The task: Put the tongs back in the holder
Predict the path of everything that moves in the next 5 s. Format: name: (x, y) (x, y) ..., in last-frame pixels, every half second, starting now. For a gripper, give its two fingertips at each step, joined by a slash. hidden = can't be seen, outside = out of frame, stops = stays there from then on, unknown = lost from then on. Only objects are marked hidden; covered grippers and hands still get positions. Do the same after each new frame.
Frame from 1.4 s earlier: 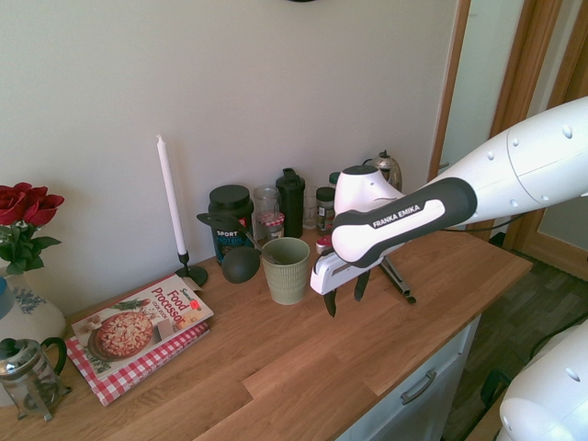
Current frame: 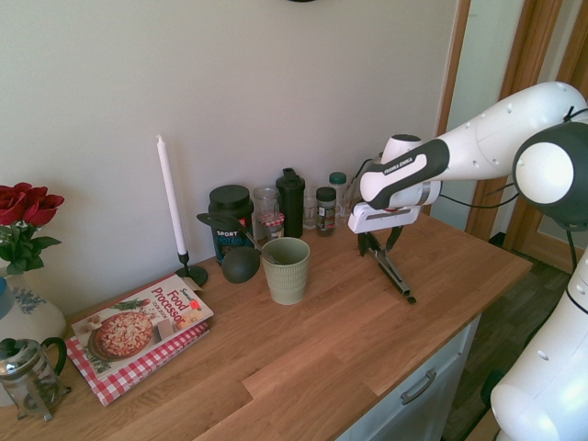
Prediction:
metal tongs with black tips: (384, 264) (384, 264) (384, 264) (383, 264) (382, 263) (365, 246) (338, 219) (310, 192) (298, 191) (292, 203) (286, 214)
robot gripper: (362, 256)/(387, 252) (359, 256)/(381, 252) (356, 256)/(376, 252) (358, 256)/(371, 253) (359, 255)/(368, 252) (342, 232)/(353, 228) (316, 194)/(329, 190) (289, 156)/(305, 151) (279, 151)/(295, 147) (277, 164)/(292, 160) (275, 176)/(289, 173)

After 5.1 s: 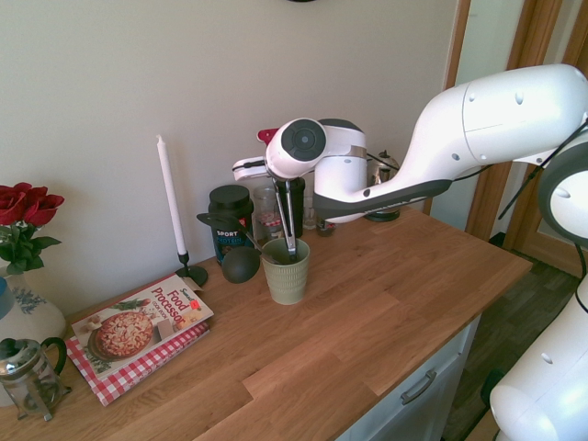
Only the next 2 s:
metal tongs with black tips: (286, 216) (288, 231) (288, 242) (283, 242) (282, 241)
robot gripper: (275, 177)/(288, 175) (276, 192)/(289, 189) (273, 205)/(291, 202) (259, 206)/(296, 199) (262, 220)/(299, 211)

